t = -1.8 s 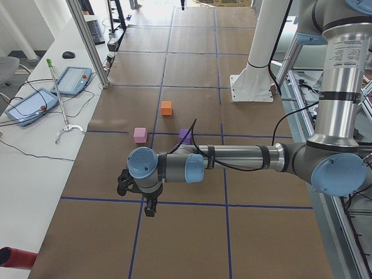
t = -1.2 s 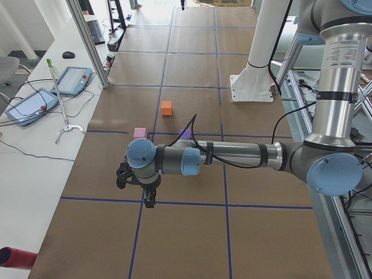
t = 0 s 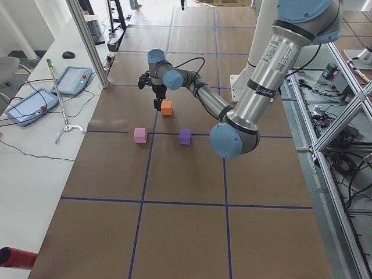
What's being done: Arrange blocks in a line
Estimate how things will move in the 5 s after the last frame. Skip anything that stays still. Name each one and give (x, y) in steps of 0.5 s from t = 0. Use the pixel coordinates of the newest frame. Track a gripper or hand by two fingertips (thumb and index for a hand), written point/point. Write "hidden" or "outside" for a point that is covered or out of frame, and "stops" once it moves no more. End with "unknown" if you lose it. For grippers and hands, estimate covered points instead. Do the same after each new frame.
orange block: (167, 108) (167, 108) (167, 108) (167, 108) (167, 108) (167, 108) (165, 111) (161, 118) (157, 124) (156, 129) (157, 133)
human hand on the right: outside outside outside outside outside outside outside outside (48, 5)/(51, 6) (68, 5)/(71, 7) (94, 5)/(96, 8)
robot's left gripper: (158, 113)/(162, 102) (164, 103)/(167, 92) (166, 105)/(166, 95) (169, 110)/(169, 99) (168, 113)/(169, 103) (167, 113)/(167, 103) (164, 111)/(164, 105) (157, 107)/(158, 101) (154, 127)/(156, 120) (155, 134)/(157, 127) (156, 137)/(157, 130)

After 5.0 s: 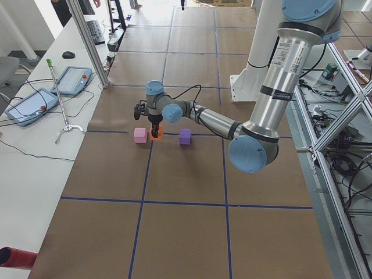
orange block: (156, 133) (159, 134) (162, 136) stops
human hand on the right: (95, 5)/(98, 8) (77, 8)/(80, 10) (58, 10)/(62, 13) (51, 15)/(55, 17) (55, 20)/(59, 23) (59, 26)/(63, 29) (54, 30)/(61, 33) (49, 34)/(58, 38) (48, 36)/(57, 39) (50, 35)/(57, 39) (49, 33)/(55, 37)
robot's left gripper: (156, 137)/(157, 130) (161, 139)/(162, 132) (162, 139)/(163, 132) (162, 141)/(163, 133) (163, 143)/(164, 130) (161, 138)/(164, 125) (154, 128)/(157, 115) (140, 143)/(147, 128) (131, 191)/(141, 172) (142, 207)/(150, 186) (152, 206)/(156, 184)

